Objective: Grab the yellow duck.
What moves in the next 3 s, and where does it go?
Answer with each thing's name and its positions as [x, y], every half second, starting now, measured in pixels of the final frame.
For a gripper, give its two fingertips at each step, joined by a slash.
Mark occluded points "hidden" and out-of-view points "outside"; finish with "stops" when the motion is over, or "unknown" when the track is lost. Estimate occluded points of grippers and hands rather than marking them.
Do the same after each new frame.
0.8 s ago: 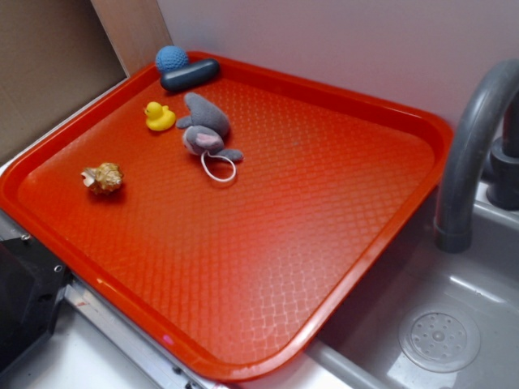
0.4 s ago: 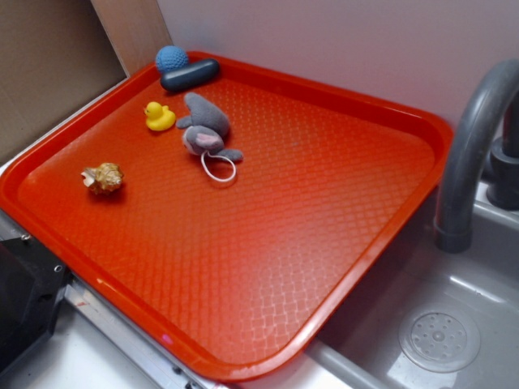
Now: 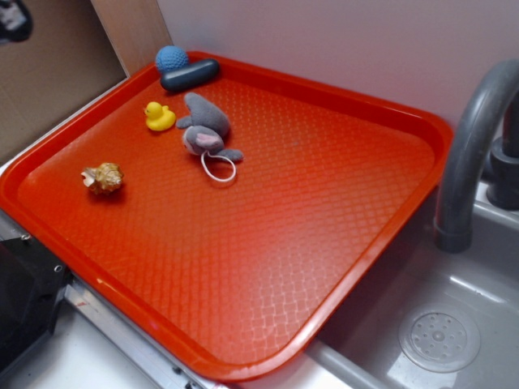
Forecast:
yellow rubber duck: [160, 118] [160, 118] [160, 118] [160, 118] [160, 118] [149, 113] [115, 62]
robot's right gripper: outside/[13, 28] [39, 69]/[95, 44] [86, 80]/[138, 58] [128, 100]/[179, 84] [145, 115]/[194, 103] [144, 112]/[181, 104] [115, 68]/[155, 64]

